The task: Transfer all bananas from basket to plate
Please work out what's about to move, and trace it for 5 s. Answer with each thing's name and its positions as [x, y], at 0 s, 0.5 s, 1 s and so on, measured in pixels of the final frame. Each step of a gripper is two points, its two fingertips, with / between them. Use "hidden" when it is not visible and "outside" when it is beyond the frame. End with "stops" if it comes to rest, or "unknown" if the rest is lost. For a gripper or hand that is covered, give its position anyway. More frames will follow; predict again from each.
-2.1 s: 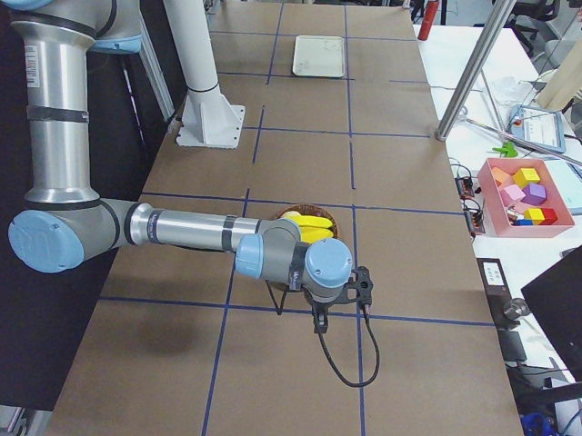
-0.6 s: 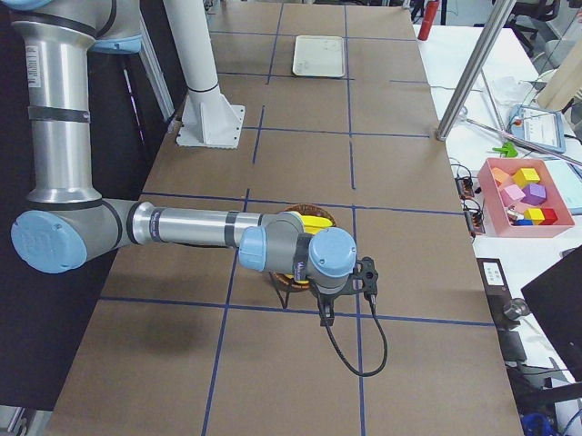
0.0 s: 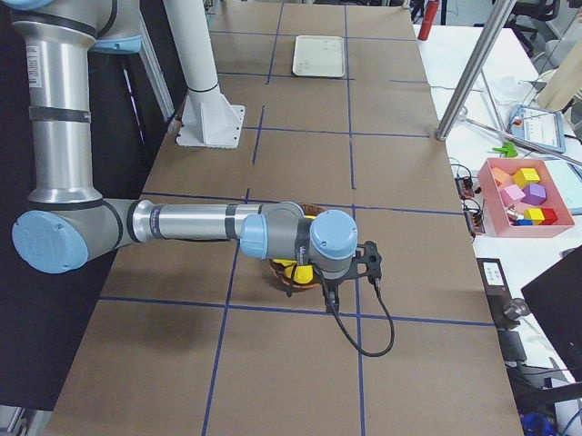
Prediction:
yellow banana: [304, 222] [304, 222] [304, 222] [304, 222] [304, 222] [304, 222] [304, 222] [305, 218] [309, 203] [312, 188] [321, 161]
robot's right gripper: [326, 266]/[331, 300] [338, 232]/[344, 264] [327, 192]/[329, 220] [309, 180]/[310, 205] [297, 194]/[297, 217] [291, 204]/[292, 227] [290, 209]/[290, 229] [290, 212]/[290, 230] [291, 216]/[291, 225] [295, 197]/[294, 206] [313, 153]/[314, 161]

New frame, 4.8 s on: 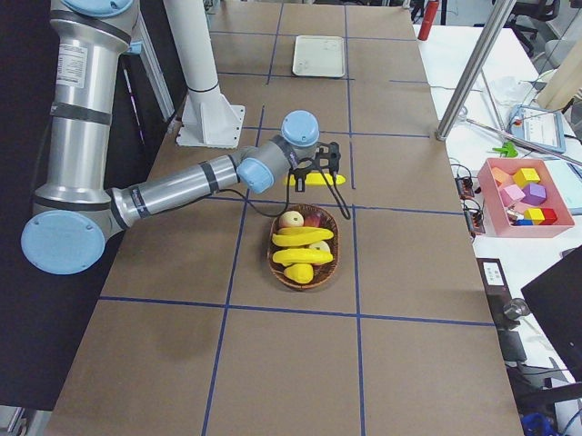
yellow banana: [315, 179] [329, 136] [336, 102] [327, 89] [322, 82] [319, 80] [319, 80] [319, 80] [325, 72] [334, 61] [330, 55]
robot's left gripper: outside outside/[337, 5] [344, 24]/[349, 24] [338, 54]/[349, 49] [327, 79]/[338, 73] [320, 85]/[330, 80] [320, 86]/[327, 83] [321, 87]/[325, 85] [323, 86]/[327, 85] [339, 66]/[342, 67] [335, 48]/[337, 51]
robot's right gripper: [301, 174]/[301, 183] [321, 127]/[321, 135] [320, 94]/[319, 103] [309, 82]/[309, 90] [300, 77]/[300, 85] [300, 77]/[300, 85] [300, 77]/[300, 85] [300, 75]/[300, 85] [301, 68]/[301, 91] [313, 82]/[312, 105] [311, 119]/[314, 139]

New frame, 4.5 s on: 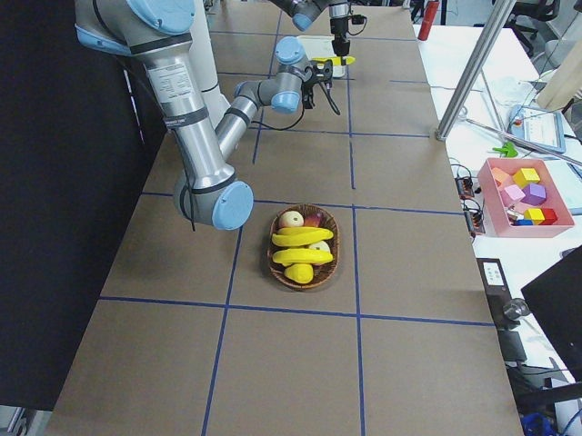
yellow banana: [334, 61] [330, 55] [327, 50] [323, 44] stops
robot's left gripper: [339, 66]/[342, 66] [335, 48]/[337, 51] [331, 44]/[333, 47] [328, 43]/[330, 46] [330, 35]/[335, 44] [329, 34]/[333, 41] stops
robot's right gripper: [313, 82]/[312, 105] [311, 119]/[314, 140] [310, 143]/[313, 163] [310, 145]/[313, 166] [314, 150]/[317, 172] [310, 187]/[315, 210] [290, 224]/[295, 250] [284, 244]/[288, 271] [281, 250]/[286, 275] stops

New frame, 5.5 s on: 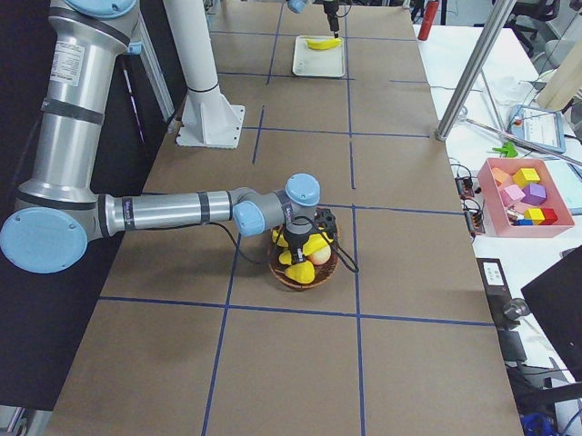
yellow banana: [306, 248] [315, 240] [315, 194] [315, 142] [314, 93] [312, 91] [310, 90] [307, 88] [308, 87] [308, 86] [313, 74]
robot's left gripper: [330, 32]/[334, 39] [330, 32]/[334, 39] [335, 37]/[341, 42] [337, 56]/[347, 56] [332, 65]/[341, 61] [321, 77]/[330, 72] [312, 86]/[320, 81] [307, 91]/[314, 87] [306, 94]/[310, 91] [308, 92]/[310, 90] [324, 78]/[327, 77]
robot's right gripper: [292, 250]/[295, 262] [296, 246]/[299, 259] [324, 176]/[325, 189] [324, 104]/[322, 114] [296, 92]/[295, 101] [289, 89]/[289, 98] [289, 88]/[289, 98] [289, 88]/[289, 97] [289, 88]/[289, 97] [290, 78]/[289, 99] [293, 70]/[292, 93]

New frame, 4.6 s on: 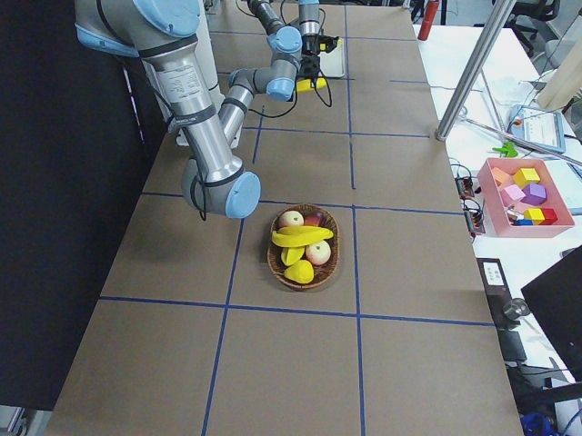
yellow banana: [308, 85] [315, 69] [323, 52] [325, 46] [323, 49] stops
robot's left gripper: [310, 90]/[313, 88] [331, 69]/[333, 68] [329, 49]/[331, 50] [327, 43]/[328, 46] [323, 43]/[325, 50] [322, 41]/[324, 50] [320, 38]/[323, 45] stops
robot's right gripper: [291, 76]/[290, 97] [296, 74]/[295, 97] [315, 99]/[314, 121] [321, 128]/[324, 148] [324, 142]/[328, 162] [323, 161]/[328, 181] [311, 190]/[315, 212] [299, 212]/[300, 238] [293, 224]/[292, 251] [287, 229]/[288, 256] [283, 226]/[284, 252]

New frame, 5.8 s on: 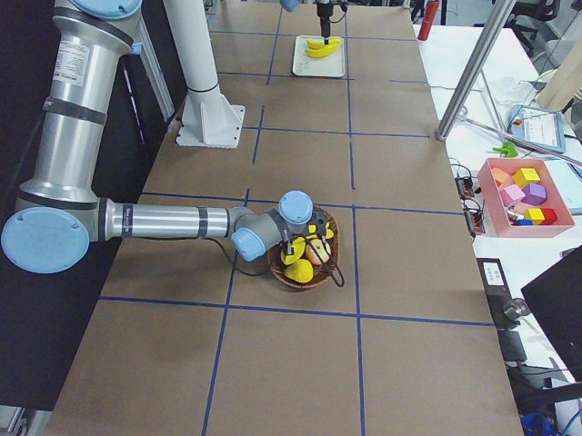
yellow banana: [302, 238] [313, 216] [325, 193] [336, 171] [332, 145] [325, 119] [319, 94] stops
robot's left gripper: [322, 38]/[324, 46] [322, 38]/[324, 46] [322, 39]/[325, 46] [326, 45]/[331, 50] [327, 58]/[332, 57] [327, 65]/[332, 62] [321, 83]/[326, 80] [320, 95]/[324, 92] [320, 99]/[322, 98] [320, 99]/[322, 98] [327, 94]/[329, 94]
robot's right gripper: [284, 233]/[285, 244] [284, 234]/[285, 245] [287, 218]/[288, 230] [316, 171]/[317, 182] [319, 117]/[319, 126] [303, 98]/[303, 107] [300, 94]/[300, 103] [299, 94]/[299, 103] [298, 92]/[298, 100] [298, 86]/[299, 103] [301, 85]/[301, 107]

